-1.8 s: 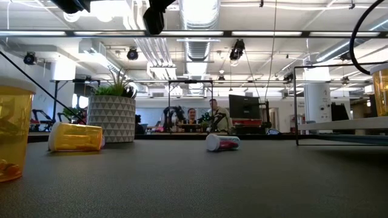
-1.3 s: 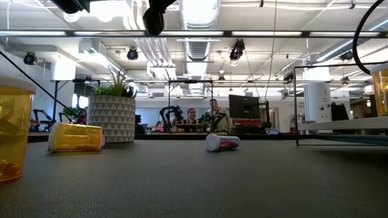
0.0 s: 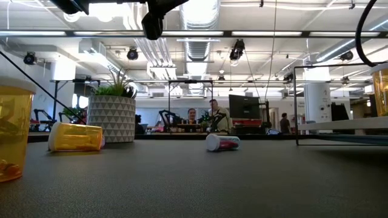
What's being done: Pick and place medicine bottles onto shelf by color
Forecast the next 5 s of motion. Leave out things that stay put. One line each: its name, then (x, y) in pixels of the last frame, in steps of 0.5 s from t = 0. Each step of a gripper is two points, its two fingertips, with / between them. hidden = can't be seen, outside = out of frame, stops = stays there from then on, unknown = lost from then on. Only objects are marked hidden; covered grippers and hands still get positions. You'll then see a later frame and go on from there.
right gripper: outside outside outside outside outside outside outside outside outside (370, 38)/(379, 36) (374, 67)/(383, 66)

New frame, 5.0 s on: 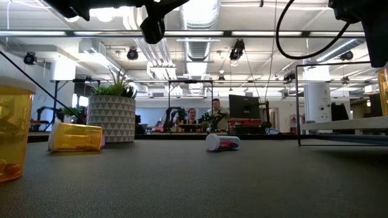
left gripper: outside outside outside outside outside outside outside (172, 5)/(166, 5) (166, 14)/(161, 13) (161, 16)/(157, 16) (162, 12)/(157, 11)
right gripper: (374, 67)/(383, 66) (378, 70)/(387, 68) outside outside outside outside outside (259, 19)/(267, 34) (248, 58)/(257, 66) (227, 113)/(237, 116) (227, 135)/(235, 140)

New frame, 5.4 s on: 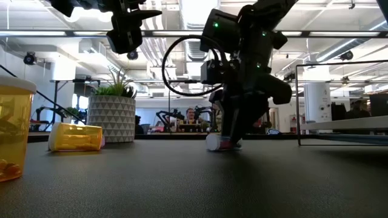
clear bottle with red pills: (224, 143) (226, 142) (228, 56) hidden hidden hidden hidden hidden hidden hidden hidden
left gripper: (162, 13)/(158, 12) (164, 19)/(159, 18) (184, 7)/(180, 4) outside outside outside outside outside outside outside outside
right gripper: (224, 144)/(230, 148) (232, 146)/(237, 150) (232, 64)/(237, 68) outside outside outside outside outside outside outside outside

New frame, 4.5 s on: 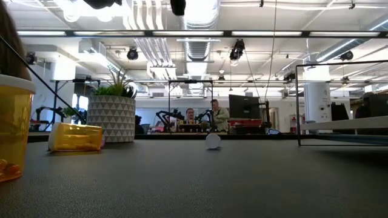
clear bottle with red pills: hidden hidden (216, 14) (217, 6) (217, 5) (219, 3) (235, 7) (297, 20) (357, 36) hidden hidden
left gripper: outside outside (223, 15)/(222, 3) (228, 5)/(224, 1) (226, 3)/(223, 1) (225, 2)/(222, 0) (226, 4)/(222, 2) (225, 12)/(221, 10) (224, 17)/(219, 15) stops
right gripper: outside outside (218, 3)/(227, 2) outside outside outside outside outside (349, 29)/(359, 25) outside outside

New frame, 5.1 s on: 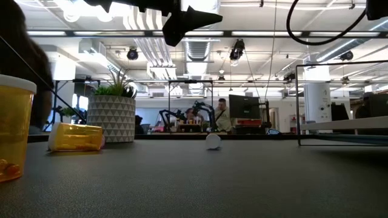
amber bottle with white cap: (75, 137) (75, 137) (75, 137) (75, 137) (75, 137) (75, 137) (77, 137) (87, 137) (90, 137) (94, 138) (97, 138)
pink medicine bottle: (89, 140) (89, 140) (89, 140) (89, 140) (89, 140) (89, 140) (86, 140) (73, 140) (76, 133) (127, 62) (165, 10)
left gripper: (223, 18)/(219, 16) (223, 18)/(219, 16) (194, 41)/(189, 38) (158, 70)/(152, 66) (121, 98)/(115, 93) (65, 120)/(64, 115) (45, 132)/(57, 130) (59, 150)/(65, 145) (65, 139)/(72, 136) (122, 61)/(121, 59) (164, 5)/(157, 3)

